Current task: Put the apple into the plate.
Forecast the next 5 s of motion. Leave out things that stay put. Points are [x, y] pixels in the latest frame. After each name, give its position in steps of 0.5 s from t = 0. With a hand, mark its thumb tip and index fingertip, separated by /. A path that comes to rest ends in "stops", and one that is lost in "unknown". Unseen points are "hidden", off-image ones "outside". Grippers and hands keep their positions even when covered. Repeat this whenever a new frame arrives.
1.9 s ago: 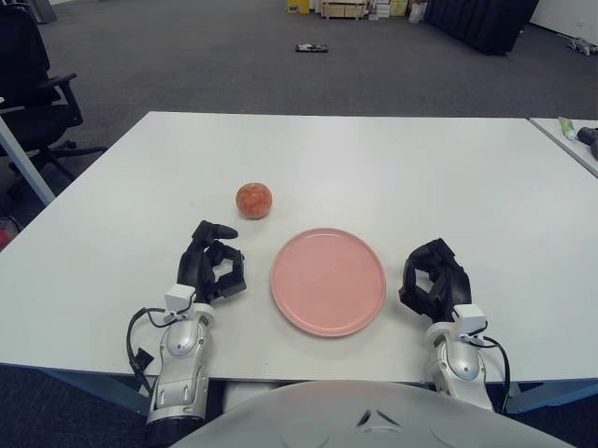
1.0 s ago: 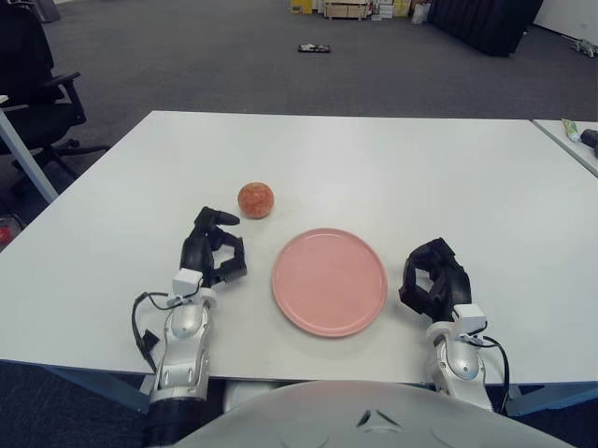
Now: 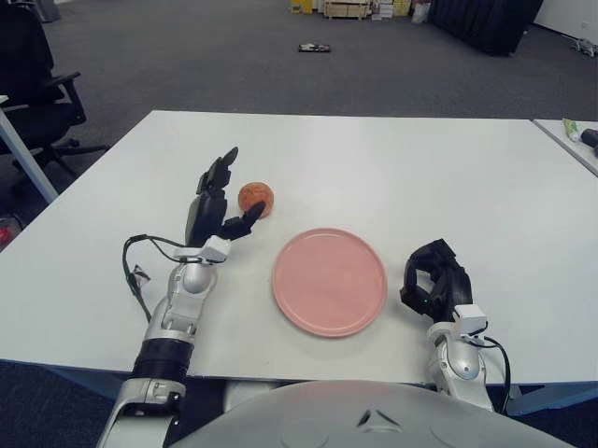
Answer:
red apple: [254, 201] [254, 201] [255, 200] [257, 199] [253, 195] [261, 194] [271, 192] [276, 184] [281, 182] [295, 184] [297, 189]
left robot hand: [263, 203]/[237, 147] [279, 198]/[242, 137] [284, 195]/[248, 137] [284, 184]/[251, 139] [270, 192]/[240, 164] [268, 189]/[242, 164] [269, 188]/[246, 165] [275, 197]/[258, 170] [281, 205]/[266, 174] [296, 204]/[285, 169] [301, 198]/[292, 162]

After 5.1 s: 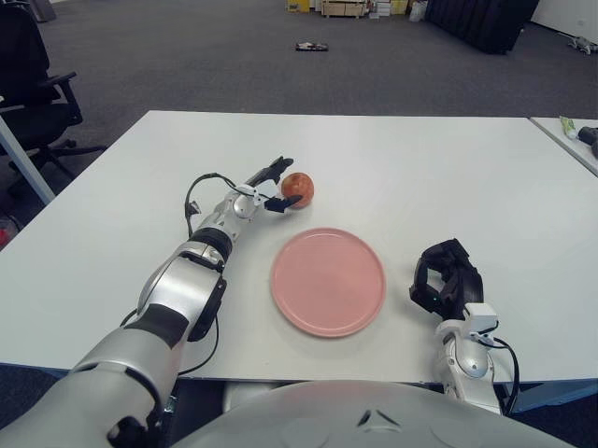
left robot hand: [302, 197]/[292, 161] [300, 188]/[289, 150] [307, 181]/[295, 141] [316, 185]/[308, 143] [319, 192]/[312, 151] [320, 199]/[314, 160] [319, 204]/[313, 165] [317, 204]/[310, 166] [313, 204]/[307, 169] [307, 206]/[305, 173] [299, 209]/[304, 177]
right robot hand: [421, 260]/[423, 255] [422, 260]/[424, 255] [422, 260]/[423, 255] [423, 261]/[425, 256] [425, 263]/[428, 257] [428, 265]/[431, 259] [432, 265]/[434, 259] [436, 265]/[438, 259] [439, 264]/[441, 259] stops

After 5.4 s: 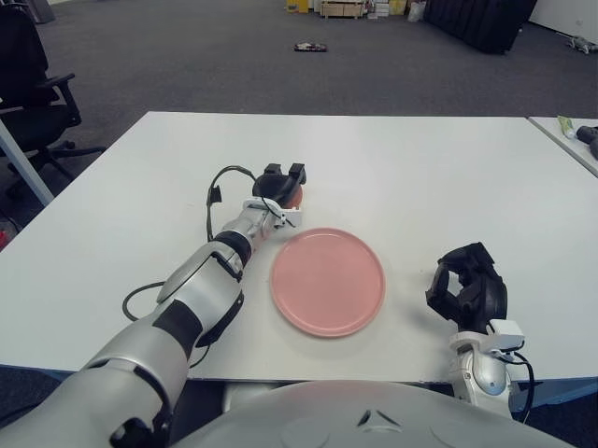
red apple: [286, 195] [284, 196] [283, 197] [282, 198] [287, 196] [291, 187] [298, 191] [310, 214] [323, 238] [324, 259] [325, 267]
left robot hand: [292, 211]/[304, 181] [291, 212]/[302, 183] [290, 214]/[301, 186] [290, 215]/[301, 188] [297, 212]/[306, 185] [301, 204]/[309, 174] [307, 210]/[317, 179] [316, 237]/[334, 205] [325, 264]/[351, 232] [321, 283]/[353, 260] [318, 289]/[353, 275]

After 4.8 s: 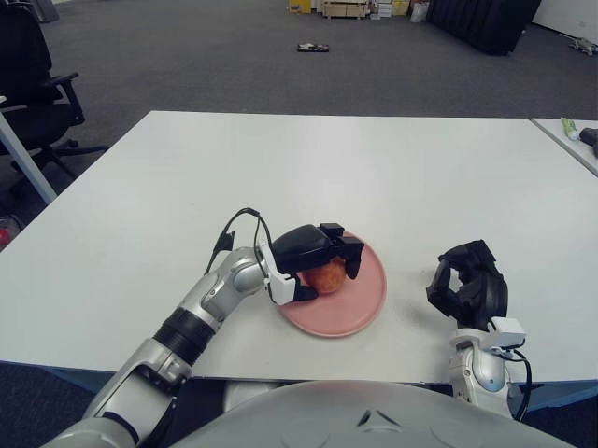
left robot hand: [317, 294]/[352, 277] [319, 282]/[353, 271] [312, 289]/[349, 283] [315, 300]/[364, 279] [310, 300]/[372, 264] [297, 268]/[357, 218] [272, 229]/[312, 160] [255, 211]/[274, 158] [248, 202]/[250, 189] [254, 224]/[255, 215] [256, 234]/[256, 227]

